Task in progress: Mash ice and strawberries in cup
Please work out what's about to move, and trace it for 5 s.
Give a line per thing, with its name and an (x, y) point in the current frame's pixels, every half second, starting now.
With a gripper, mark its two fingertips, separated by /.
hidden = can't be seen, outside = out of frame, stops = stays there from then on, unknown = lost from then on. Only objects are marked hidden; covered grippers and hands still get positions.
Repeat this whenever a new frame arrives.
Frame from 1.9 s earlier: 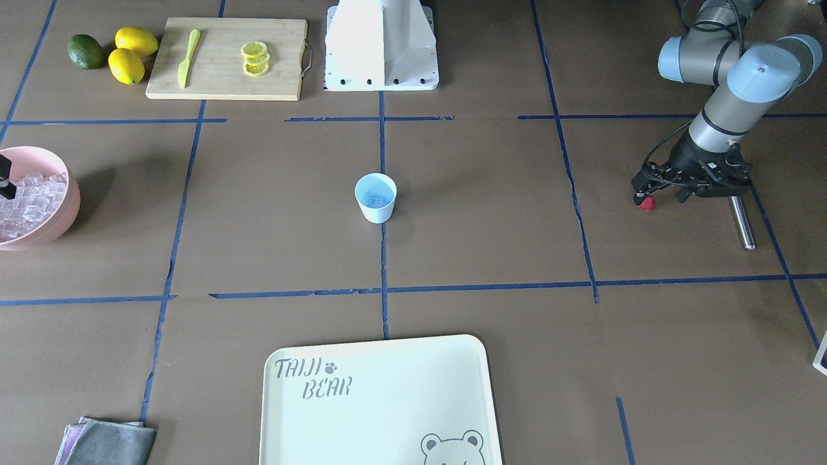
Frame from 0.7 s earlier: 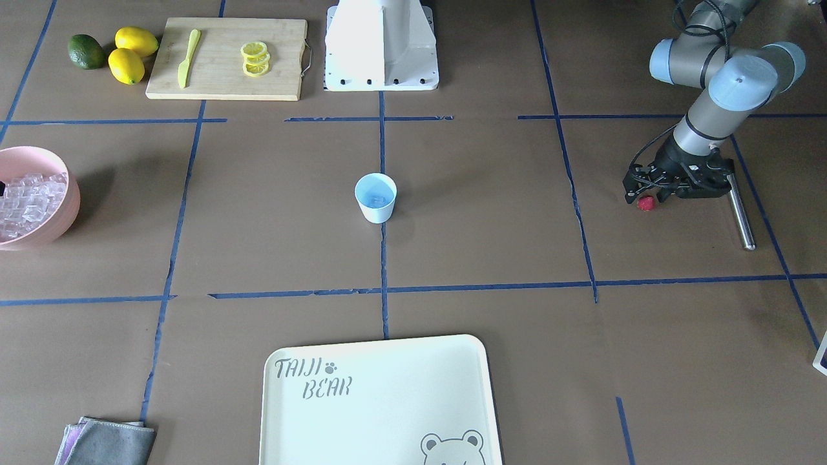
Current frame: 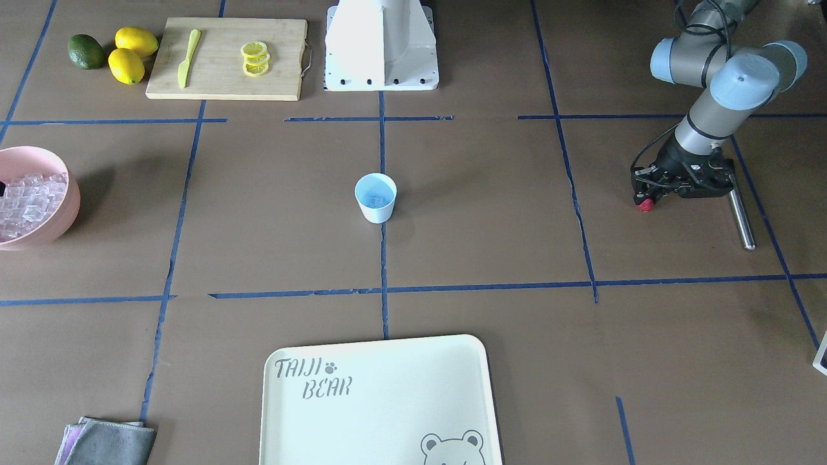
red strawberry: (646, 203) (646, 203) (630, 197) (611, 190) (503, 170) (416, 157) (402, 169) (388, 181) (376, 194) (373, 205) (373, 205)
robot's left gripper: (649, 203)/(636, 203) (649, 203)/(636, 203) (646, 199)/(633, 199) (618, 187)/(604, 188) (507, 171)/(492, 173) (403, 153)/(388, 154) (379, 180)/(364, 181) (380, 184)/(365, 185) (384, 184)/(363, 185) (400, 181)/(354, 182) (446, 197)/(400, 199)
robot's right gripper: (0, 192)/outside (0, 193)/outside (1, 192)/outside outside outside outside outside outside outside outside outside

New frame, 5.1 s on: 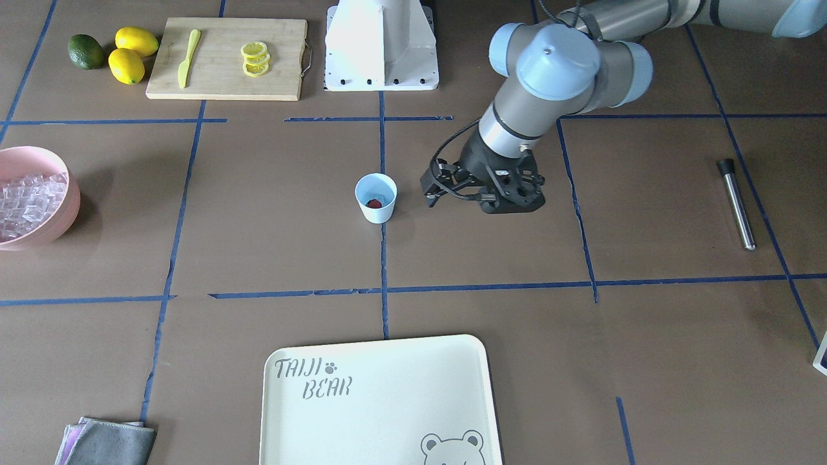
steel muddler with black tip: (737, 204) (737, 204) (737, 204) (737, 204) (737, 204) (737, 204) (737, 204) (736, 204) (734, 203) (731, 201) (713, 199)
robot's left gripper: (474, 202)/(428, 203) (591, 221)/(546, 220) (727, 223)/(679, 220) (789, 203)/(740, 196) (795, 207)/(752, 207) (779, 223)/(739, 227) (771, 224)/(731, 227) (765, 224)/(725, 226) (755, 226)/(727, 227) (740, 225)/(728, 225) (721, 222)/(708, 220)

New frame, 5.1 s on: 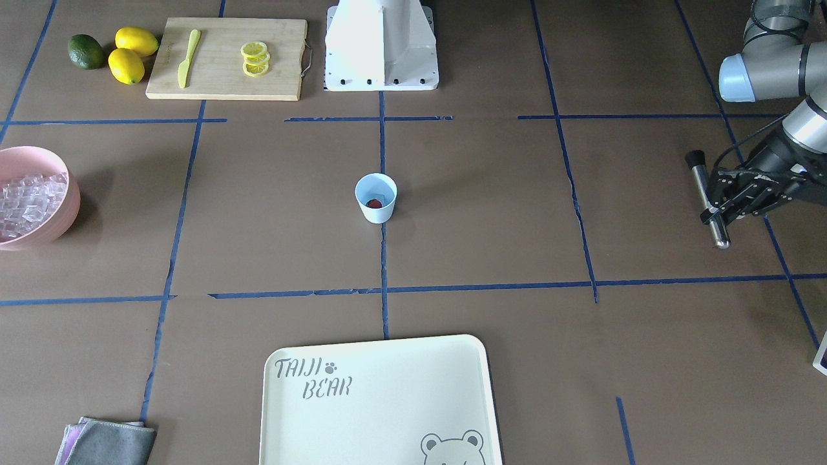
steel muddler with black tip: (708, 199) (623, 197) (551, 189) (504, 166) (457, 143) (425, 141) (405, 156) (386, 171) (378, 173) (374, 172) (370, 171)
robot's left gripper: (717, 226)/(703, 223) (688, 231)/(669, 225) (545, 201)/(526, 194) (474, 171)/(456, 161) (452, 145)/(434, 135) (427, 128)/(408, 119) (400, 150)/(382, 140) (389, 171)/(372, 161) (381, 181)/(366, 172) (374, 173)/(359, 164) (372, 174)/(358, 165)

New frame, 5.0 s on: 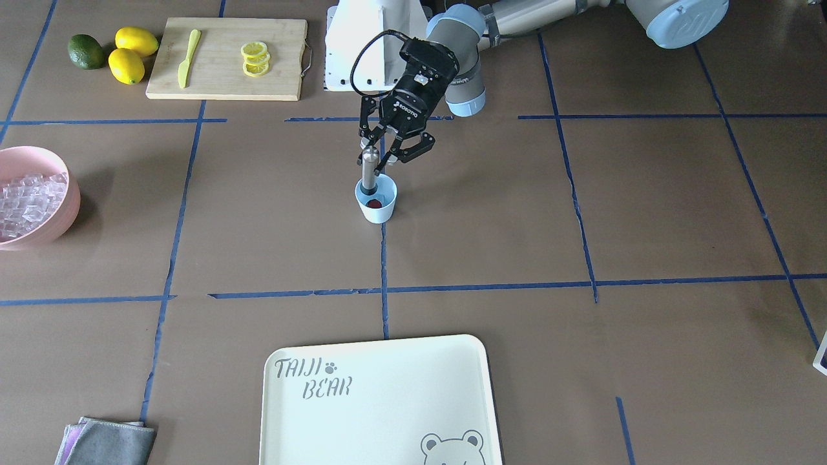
steel muddler with black tip: (370, 171) (371, 172) (373, 174) (375, 176) (377, 155) (419, 158) (494, 184) (568, 209) (629, 217) (676, 207) (723, 197)
robot's left gripper: (372, 174)/(358, 165) (378, 182)/(363, 174) (380, 187)/(366, 178) (377, 179)/(363, 171) (379, 162)/(363, 152) (401, 151)/(384, 138) (515, 239)/(499, 228) (603, 265)/(590, 260) (651, 233)/(641, 233) (700, 225)/(690, 225) (733, 223)/(721, 223)

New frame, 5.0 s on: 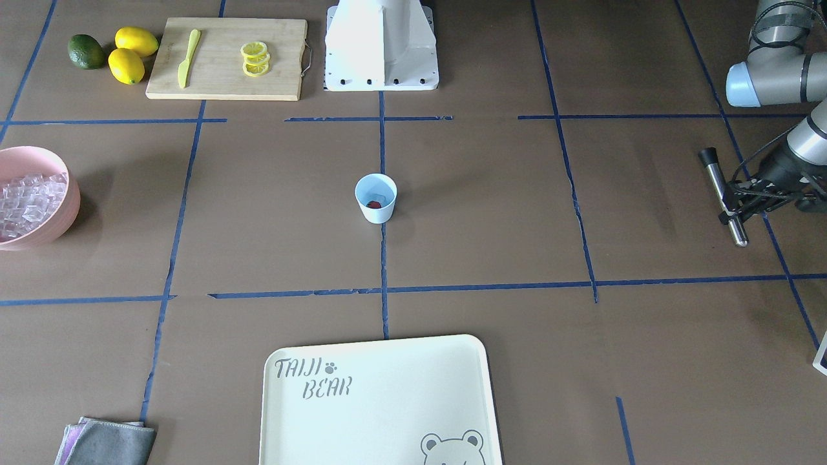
robot's left gripper: (734, 223)/(721, 223) (748, 220)/(735, 220) (754, 219)/(741, 220) (756, 220)/(741, 220) (771, 216)/(730, 217) (799, 208)/(754, 202) outside/(808, 172) outside stops

